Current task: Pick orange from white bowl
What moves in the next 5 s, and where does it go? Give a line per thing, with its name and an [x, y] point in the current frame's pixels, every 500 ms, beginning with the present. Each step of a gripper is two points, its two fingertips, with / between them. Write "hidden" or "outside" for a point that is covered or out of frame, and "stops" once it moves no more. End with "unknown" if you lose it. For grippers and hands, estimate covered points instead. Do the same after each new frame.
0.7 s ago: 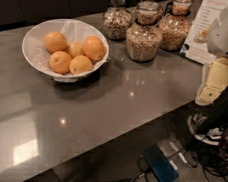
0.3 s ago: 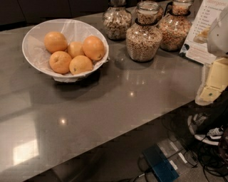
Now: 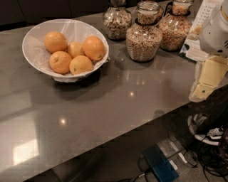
robot gripper: [195, 99]/[188, 36] [172, 85]/[163, 24] [157, 76]/[147, 17] [148, 71]/[137, 13] [140, 67]/[128, 11] [134, 65]/[122, 11] [125, 61]/[116, 8] [116, 57]/[109, 5] [112, 56]/[106, 6] [106, 53]/[100, 13] [103, 54]/[97, 14]

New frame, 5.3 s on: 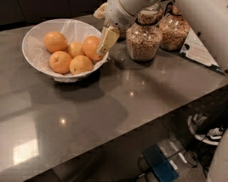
robot gripper: [100, 53]/[95, 15] [97, 53]/[91, 20] [94, 57]/[88, 24] [94, 59]/[89, 28] [95, 61]/[90, 30] [94, 61]/[90, 32] [93, 60]/[90, 34] [93, 60]/[90, 35] [93, 60]/[89, 36] [93, 59]/[89, 35] [93, 56]/[88, 32]

